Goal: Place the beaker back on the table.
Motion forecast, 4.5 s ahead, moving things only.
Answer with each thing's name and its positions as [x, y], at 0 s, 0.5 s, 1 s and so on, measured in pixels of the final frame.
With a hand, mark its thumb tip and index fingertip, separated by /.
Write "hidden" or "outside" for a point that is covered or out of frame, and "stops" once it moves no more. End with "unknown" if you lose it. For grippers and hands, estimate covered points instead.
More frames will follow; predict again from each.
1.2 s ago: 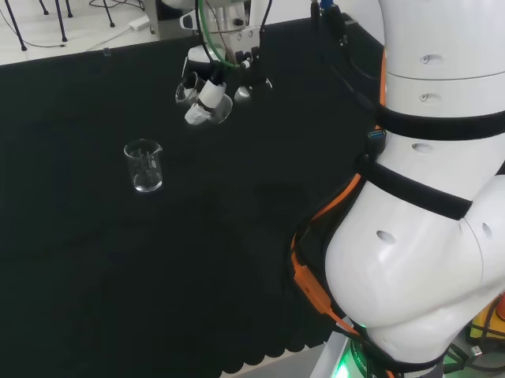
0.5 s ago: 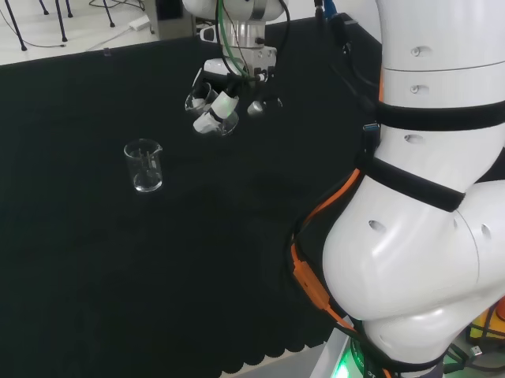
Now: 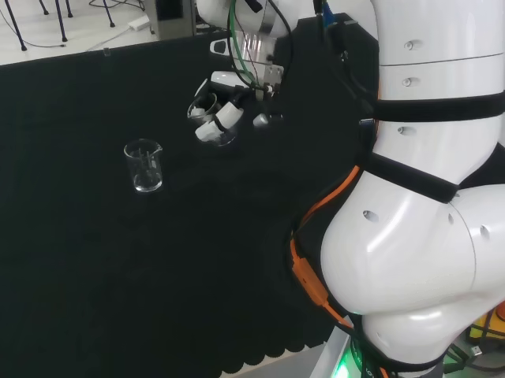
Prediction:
clear glass beaker: [212, 120] [211, 127] [210, 133] [207, 141] [208, 144] [210, 146] [213, 146] stops
white and black robot hand: [200, 135]/[196, 113] [199, 139]/[195, 118] [198, 146]/[195, 124] [195, 154]/[193, 131] [196, 156]/[194, 133] [197, 158]/[196, 135] [202, 159]/[199, 135] [205, 150]/[199, 123] [208, 141]/[198, 110] [211, 132]/[198, 98]

